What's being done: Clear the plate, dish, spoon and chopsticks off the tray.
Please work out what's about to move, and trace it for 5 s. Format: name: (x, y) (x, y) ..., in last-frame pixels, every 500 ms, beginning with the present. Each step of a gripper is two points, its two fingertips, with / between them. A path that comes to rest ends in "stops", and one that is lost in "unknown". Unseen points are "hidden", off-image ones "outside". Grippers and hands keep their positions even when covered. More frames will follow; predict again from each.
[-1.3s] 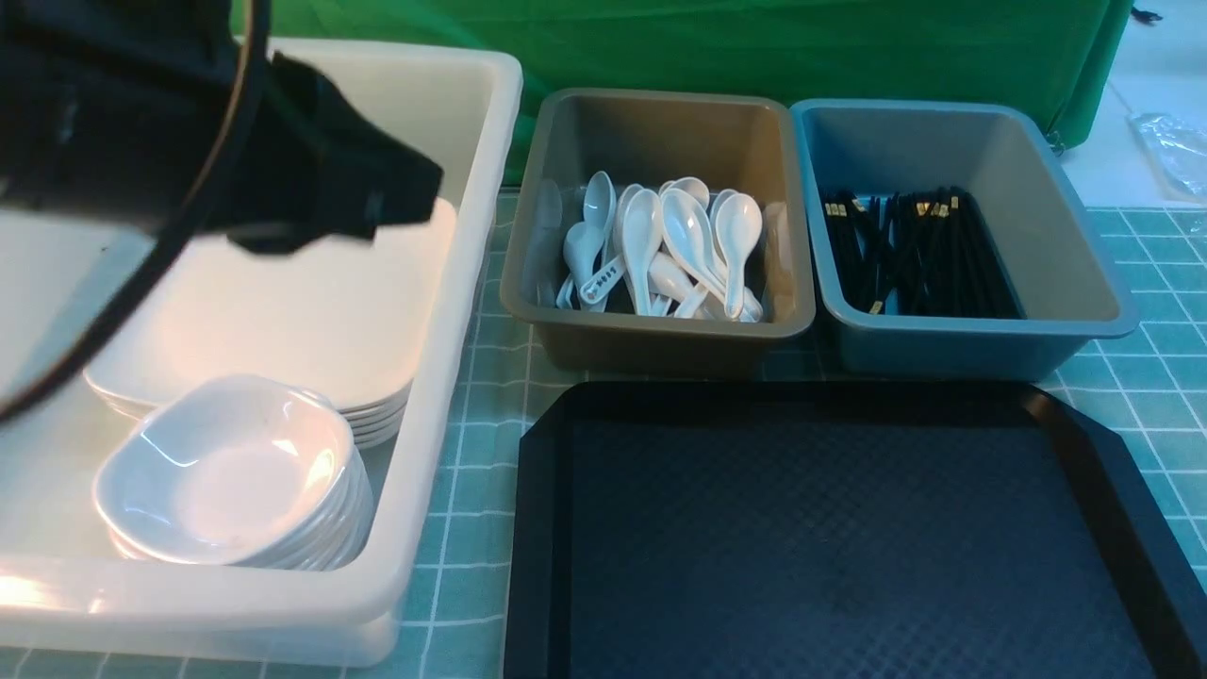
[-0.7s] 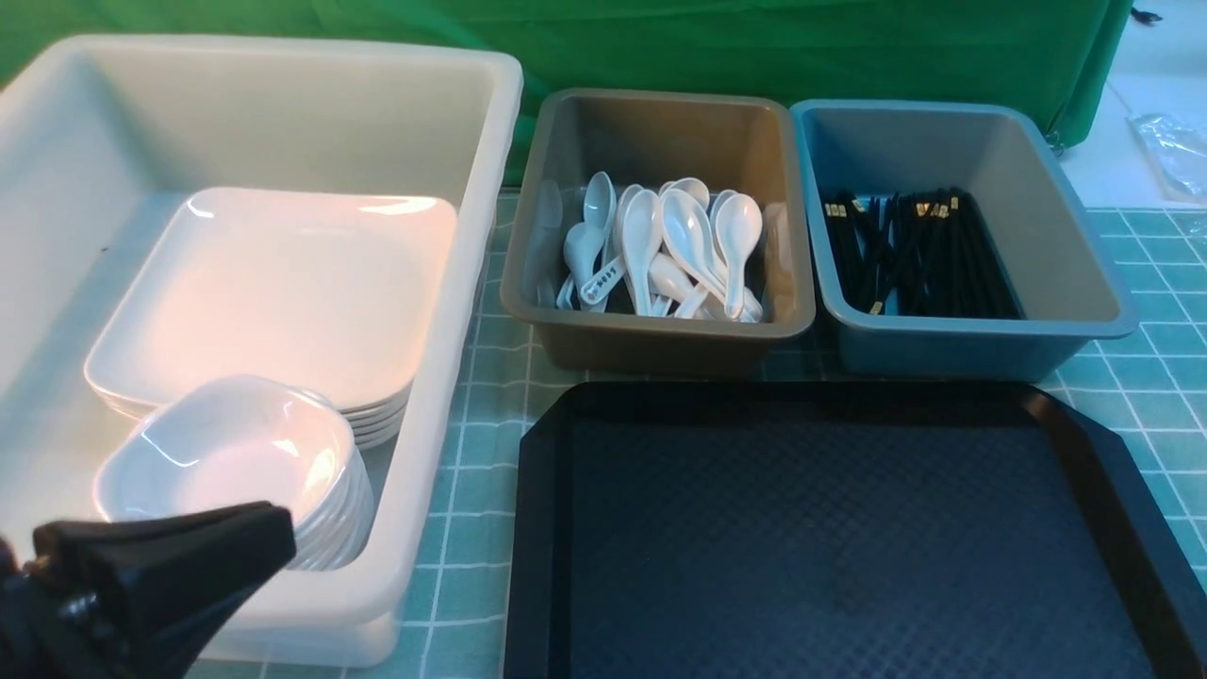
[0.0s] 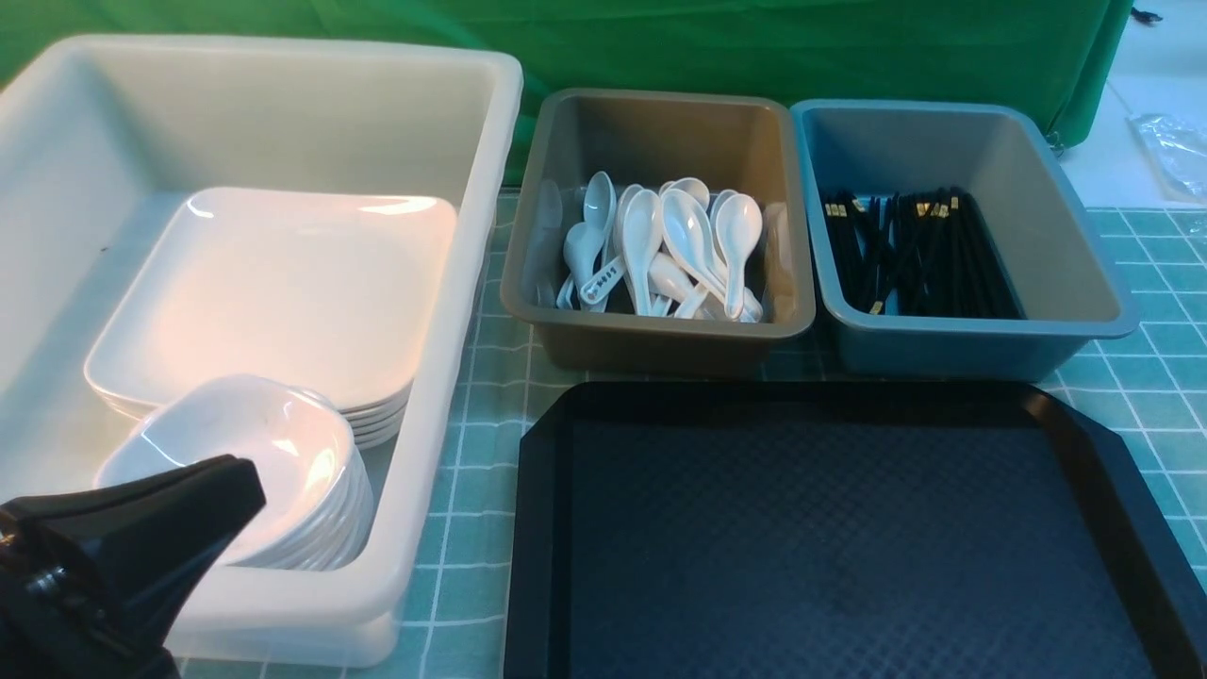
robot's left gripper: (244, 480)/(246, 480) (155, 489)/(158, 490) outside (9, 600)/(12, 600) stops

